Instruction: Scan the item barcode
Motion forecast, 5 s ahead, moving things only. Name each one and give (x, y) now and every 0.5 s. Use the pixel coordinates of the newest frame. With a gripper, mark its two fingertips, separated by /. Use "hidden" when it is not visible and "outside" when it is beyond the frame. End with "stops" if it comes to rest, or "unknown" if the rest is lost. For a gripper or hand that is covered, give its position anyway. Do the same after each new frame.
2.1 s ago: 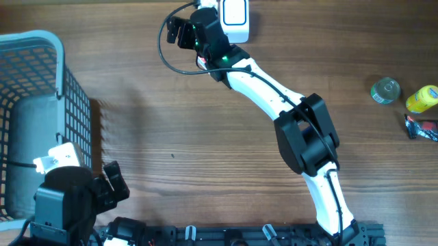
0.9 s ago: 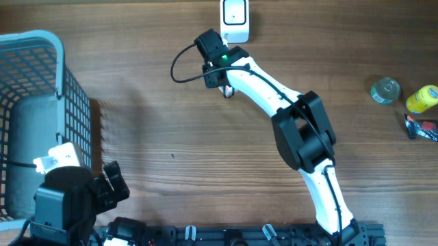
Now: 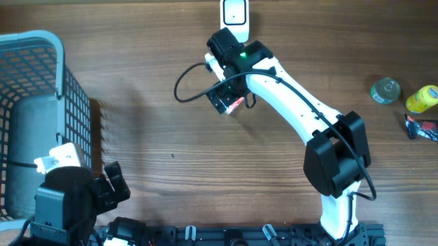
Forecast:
small red and white packet: (233, 104) hidden hidden (233, 101) (237, 98) hidden (224, 112) (229, 87) (238, 107) (224, 122) hidden
robot's right gripper: (218, 105)/(244, 85) (218, 118)/(239, 97) (223, 112)/(244, 91) (218, 107)/(239, 86) (225, 105)/(246, 84) (228, 107)/(245, 93) (212, 108)/(235, 108) (218, 84)/(240, 82) (229, 107)/(249, 104) (215, 118)/(234, 120) (206, 85)/(223, 85)

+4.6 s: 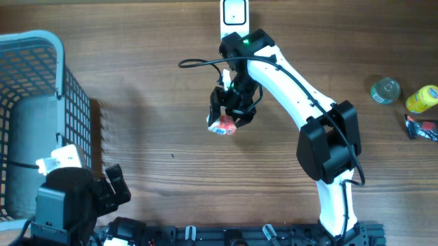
small red and white packet: (222, 125) hidden hidden hidden hidden hidden (274, 61) (265, 48) hidden (224, 1) (229, 3)
robot's right gripper: (211, 124)/(230, 128) (209, 47)/(227, 45) (232, 5)/(253, 4) (224, 11)/(254, 7) (262, 36)/(276, 65) (277, 34)/(277, 64) (274, 51)/(277, 71) (258, 33)/(270, 43) (250, 25)/(266, 28) outside (224, 6)/outside

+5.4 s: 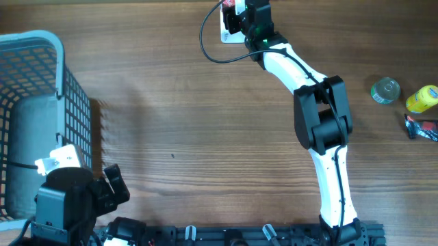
small red and white packet: (229, 3) hidden (371, 89) stops
robot's left gripper: (70, 184)/(116, 168) (70, 184)/(116, 168) (70, 176)/(116, 160) outside outside/(2, 124) outside/(33, 232) outside/(56, 219) (74, 129)/(123, 132) (104, 122)/(143, 123) (116, 131)/(150, 130) (116, 131)/(150, 130)
robot's right gripper: (223, 6)/outside outside (366, 85)/(398, 97) outside (394, 71)/outside outside (329, 151)/(387, 129) (303, 130)/(343, 115) (301, 131)/(338, 122) (297, 134)/(331, 126) (302, 130)/(340, 121)

